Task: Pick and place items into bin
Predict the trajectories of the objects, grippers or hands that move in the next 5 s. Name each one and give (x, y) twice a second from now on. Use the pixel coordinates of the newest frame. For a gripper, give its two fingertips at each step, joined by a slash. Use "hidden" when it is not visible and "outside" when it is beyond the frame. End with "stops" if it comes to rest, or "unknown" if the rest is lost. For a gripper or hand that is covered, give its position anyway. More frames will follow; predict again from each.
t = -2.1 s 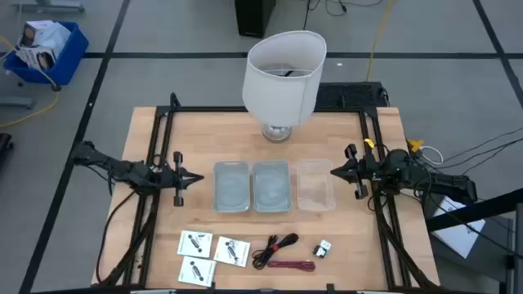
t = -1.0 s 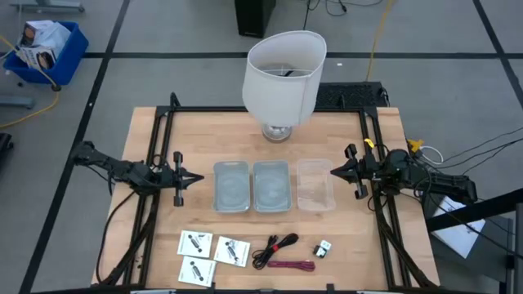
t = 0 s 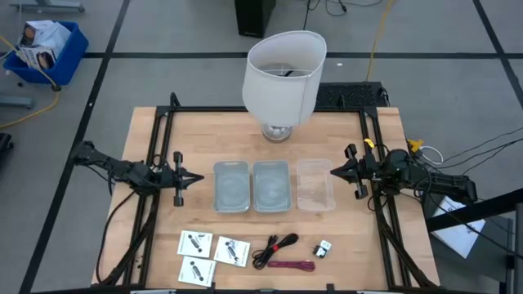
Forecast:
robot's right gripper: (330, 173)/(330, 173) (330, 173)/(330, 173) (330, 173)/(330, 173) (330, 173)/(330, 173) (330, 173)/(330, 173) (331, 172)/(331, 172) (336, 179)/(335, 174) (329, 215)/(323, 201) (324, 236)/(318, 222) (331, 248)/(322, 235) (329, 252)/(320, 240)

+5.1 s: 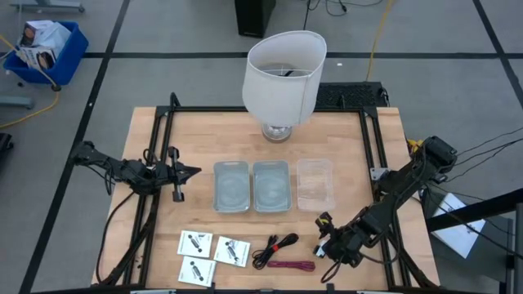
white USB charger: (325, 245) (325, 245) (325, 245) (324, 244) (323, 228) (321, 209) (320, 190) (317, 186) (314, 186) stops
robot's right gripper: (330, 251)/(320, 239) (330, 251)/(320, 240) (327, 250)/(319, 240) (326, 249)/(320, 242) (323, 249)/(317, 242) (317, 199)/(316, 190) (316, 185)/(317, 177) (315, 188)/(316, 181) (313, 190)/(313, 181) (313, 188)/(313, 175) (320, 201)/(316, 187)

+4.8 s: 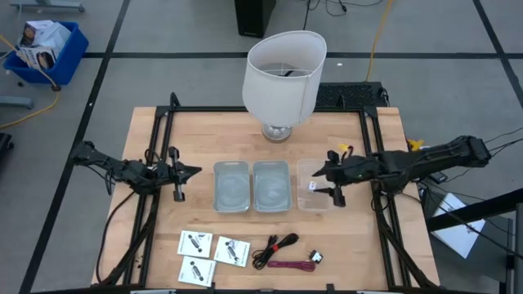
robot's right gripper: (315, 190)/(313, 176) (323, 207)/(320, 198) (323, 211)/(322, 210) (322, 245)/(322, 245) (323, 263)/(320, 258) (323, 266)/(313, 253) (320, 263)/(311, 251) (319, 262)/(309, 251) (312, 260)/(309, 256) (314, 250)/(313, 248) (315, 256)/(307, 247)

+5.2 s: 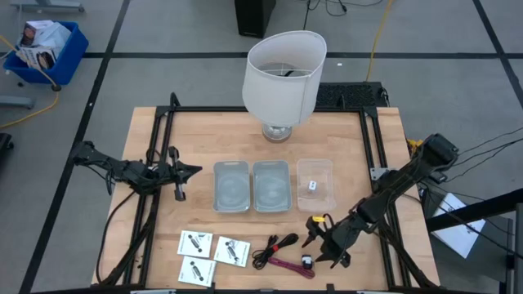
robot's right gripper: (315, 261)/(303, 247) (316, 271)/(303, 260) (310, 274)/(297, 264) (306, 264)/(296, 255) (304, 262)/(298, 256) (299, 212)/(297, 204) (312, 198)/(310, 190) (321, 197)/(318, 190) (321, 198)/(317, 191) (320, 200)/(315, 194) (317, 199)/(311, 190)

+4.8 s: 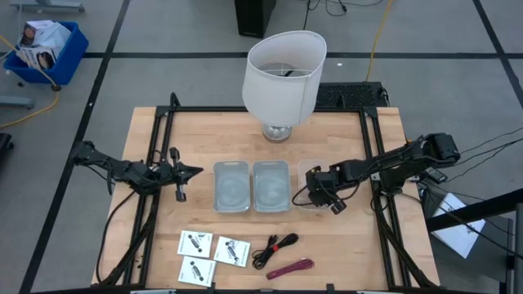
robot's left gripper: (203, 169)/(203, 170) (203, 169)/(203, 170) (203, 170)/(203, 170) (204, 174)/(204, 174) (204, 174)/(204, 174) (204, 175)/(204, 175) (213, 179)/(213, 179) (257, 198)/(257, 200) (265, 239)/(267, 251) stops
robot's right gripper: (318, 200)/(313, 193) (314, 195)/(309, 185) (320, 202)/(319, 202) (320, 200)/(320, 200) (328, 187)/(328, 187) (328, 178)/(328, 178) (326, 176)/(326, 176) (326, 174)/(326, 174) (328, 172)/(328, 172) (328, 166)/(328, 166) (327, 167)/(327, 167)

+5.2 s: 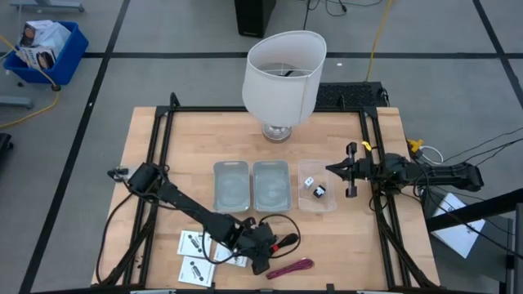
black cable with red tie: (273, 249) (273, 248) (273, 234) (274, 216) (274, 198) (267, 188) (267, 184) (272, 182) (274, 184) stops
robot's left gripper: (266, 244)/(269, 255) (265, 246)/(267, 256) (267, 252)/(267, 254) (276, 253)/(276, 255) (269, 202)/(269, 204) (258, 177)/(257, 178) (264, 177)/(263, 178) (267, 177)/(266, 178) (273, 181)/(272, 182) (270, 180)/(267, 183) (276, 176)/(272, 182)

